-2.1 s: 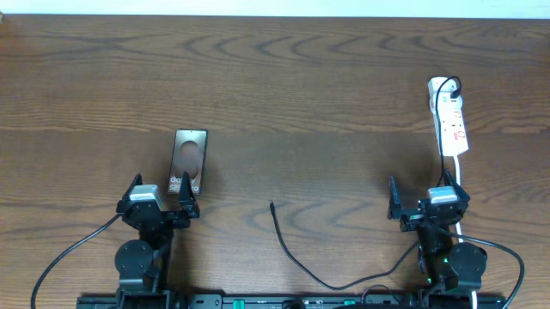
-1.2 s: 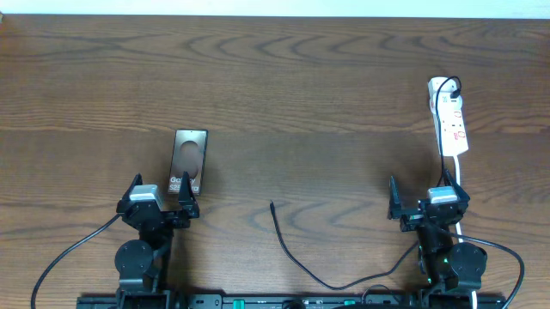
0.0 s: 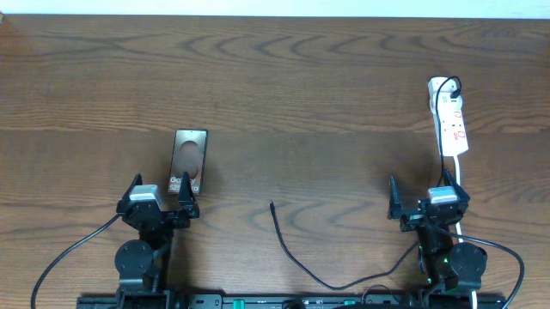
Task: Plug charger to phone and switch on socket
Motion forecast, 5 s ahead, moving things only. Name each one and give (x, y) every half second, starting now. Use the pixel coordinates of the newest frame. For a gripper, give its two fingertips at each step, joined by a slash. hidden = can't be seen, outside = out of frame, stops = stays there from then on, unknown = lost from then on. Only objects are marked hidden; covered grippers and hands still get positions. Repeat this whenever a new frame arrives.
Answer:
robot's left gripper: (144, 177)/(186, 175) (144, 177)/(186, 175) (144, 177)/(186, 175) (146, 176)/(188, 175) (134, 148)/(180, 146) (139, 107)/(185, 107) (157, 125)/(195, 126) (155, 125)/(198, 126) (161, 135)/(201, 136) (167, 145)/(205, 145) (169, 156)/(206, 157)

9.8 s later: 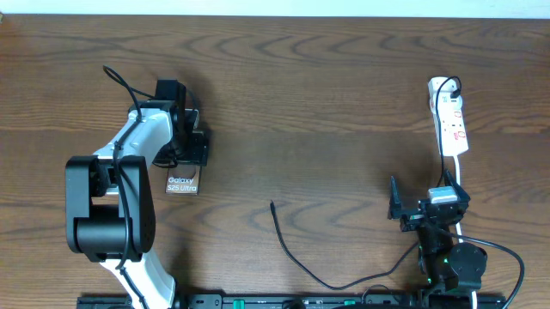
Galaxy smartphone: (186, 162) (186, 162) (186, 162) (186, 162) (186, 162) (186, 162) (186, 161) (180, 141) (190, 135) (200, 129) (194, 124)
robot's left gripper: (174, 159)/(202, 161) (174, 159)/(202, 161) (175, 159)/(201, 161) (175, 159)/(201, 161) (175, 159)/(201, 161) (175, 159)/(201, 161) (174, 158)/(201, 160) (167, 134)/(196, 135) (173, 135)/(202, 128) (196, 135)/(213, 116) (190, 132)/(191, 101)

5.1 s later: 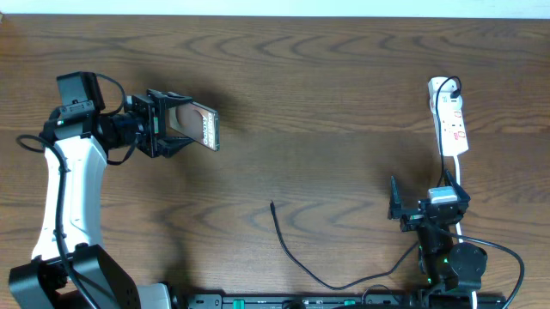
Galaxy smartphone: (192, 123) (196, 120) (196, 120) (196, 120) (196, 120) (197, 120) (193, 121) (196, 125) (204, 131) (213, 137) (221, 141)
robot's left gripper: (192, 132)/(191, 100) (195, 132)/(192, 99) (195, 132)/(192, 99) (195, 132)/(192, 99) (196, 132)/(192, 99) (196, 131)/(193, 98) (194, 132)/(191, 99) (182, 140)/(181, 108) (194, 144)/(197, 113) (202, 147)/(207, 116) (208, 149)/(214, 118)
robot's right gripper: (393, 178)/(442, 171) (393, 178)/(442, 171) (393, 178)/(442, 171) (393, 178)/(442, 171) (395, 173)/(445, 164) (389, 140)/(437, 122) (334, 100)/(338, 77) (274, 106)/(280, 109) (243, 130)/(255, 131) (233, 137)/(250, 138) (219, 147)/(241, 147)

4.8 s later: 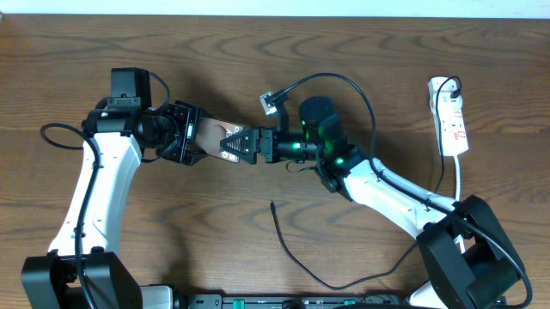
Galaxy smartphone: (218, 140) (226, 142) (229, 143) (233, 144) (235, 144) (235, 144) (234, 144) (233, 145) (240, 137) (258, 116) (275, 91)
robot's left gripper: (205, 148)/(211, 118) (212, 150)/(219, 119) (218, 152)/(224, 121) (220, 152)/(227, 122) (220, 152)/(227, 122) (220, 152)/(227, 122) (220, 152)/(227, 122) (219, 153)/(226, 123) (218, 156)/(227, 118) (219, 155)/(229, 116) (220, 101)/(232, 70)
robot's right gripper: (222, 144)/(241, 143) (220, 144)/(244, 145) (223, 143)/(240, 145) (222, 146)/(234, 148) (224, 146)/(233, 147) (225, 145)/(233, 146) (229, 145)/(231, 145) (229, 146)/(230, 146) (229, 146)/(230, 146) (254, 122)/(255, 122) (286, 95)/(286, 95)

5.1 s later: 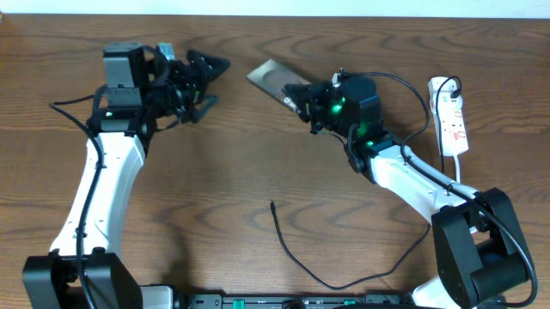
Galaxy smartphone: (278, 86) (263, 82) (246, 86) (237, 92) (234, 94) (233, 94) (233, 94) (233, 94) (233, 94) (229, 93) (194, 92)
robot's left gripper: (216, 93)/(228, 63) (218, 82)/(226, 56) (218, 83)/(224, 56) (217, 83)/(219, 59) (216, 79)/(216, 61) (218, 76)/(218, 65) (218, 74)/(218, 68) (219, 72)/(219, 69) (220, 72)/(220, 70) (220, 73)/(220, 72) (170, 70)/(170, 69)
robot's right gripper: (285, 88)/(285, 89) (271, 84)/(270, 85) (252, 91)/(252, 92) (241, 96)/(241, 97) (237, 98)/(237, 99) (235, 98)/(235, 99) (236, 98)/(236, 99) (236, 98)/(236, 99) (236, 95)/(236, 100) (236, 80)/(236, 112) (237, 79)/(239, 111)

